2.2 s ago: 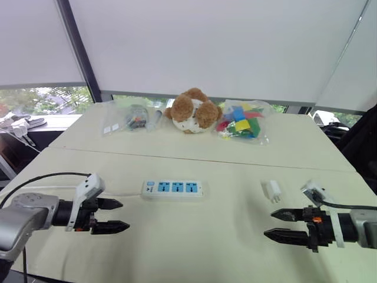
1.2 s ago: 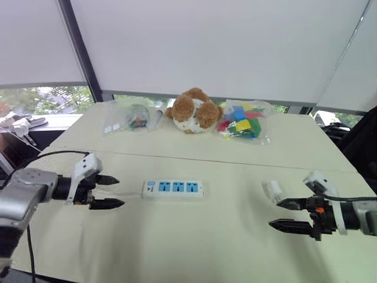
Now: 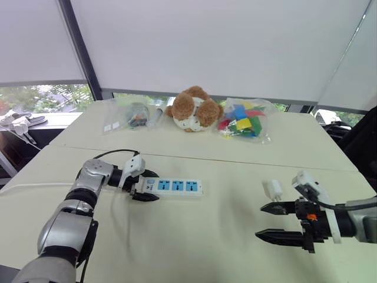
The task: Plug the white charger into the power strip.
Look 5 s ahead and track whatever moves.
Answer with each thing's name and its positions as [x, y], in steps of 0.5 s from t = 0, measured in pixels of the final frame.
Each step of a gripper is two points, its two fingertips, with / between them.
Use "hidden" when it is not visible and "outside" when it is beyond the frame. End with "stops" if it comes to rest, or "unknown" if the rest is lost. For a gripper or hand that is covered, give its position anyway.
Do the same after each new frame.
white power strip with blue sockets: [173, 189] [173, 189] [176, 193] [184, 201] [189, 204] [195, 207] [200, 208] [200, 207] [201, 206] [200, 211] [197, 219]
white charger: [274, 190] [274, 190] [274, 190] [274, 190] [276, 191] [277, 191] [279, 192] [278, 191] [278, 190] [262, 170] [230, 161]
left gripper: [160, 198]/[160, 177] [157, 203]/[154, 181] [159, 207]/[157, 186] [166, 213]/[165, 190] [171, 216]/[170, 193] [176, 220]/[175, 196] [181, 222]/[179, 198] [182, 221]/[179, 198] [183, 221]/[179, 198] [181, 224]/[179, 200] [175, 228]/[179, 202]
right gripper: [255, 234]/[260, 209] [256, 235]/[262, 210] [261, 209]/[266, 193] [265, 172]/[269, 168] [267, 177]/[272, 174] [268, 182]/[275, 179] [269, 186]/[278, 184] [268, 188]/[277, 184] [267, 189]/[275, 184] [252, 170]/[258, 165] [221, 159]/[227, 153]

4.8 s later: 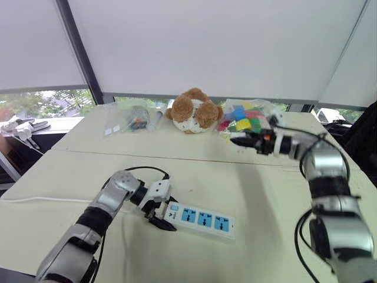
white power strip with blue sockets: [199, 220] [195, 216] [193, 215] [192, 215] [191, 216] [190, 218] [188, 221] [186, 223] [186, 224] [188, 224] [190, 224]
white charger: [239, 142] [217, 190] [211, 203] [213, 204] [213, 207] [212, 210] [210, 212] [209, 215] [210, 216] [211, 217] [213, 217]
left gripper: [177, 230]/[180, 205] [173, 224]/[177, 199] [171, 223]/[175, 199] [170, 224]/[174, 200] [170, 225]/[173, 201] [168, 227]/[172, 202] [166, 229]/[170, 205] [164, 232]/[168, 207] [165, 233]/[169, 208] [167, 233]/[170, 208] [168, 233]/[172, 207]
right gripper: [230, 140]/[234, 136] [209, 187]/[216, 179] [203, 201]/[210, 192] [204, 203]/[211, 193] [204, 207]/[210, 197] [203, 210]/[208, 200] [202, 214]/[207, 203] [200, 218]/[206, 206] [201, 219]/[206, 207] [204, 220]/[209, 206] [210, 222]/[216, 203]

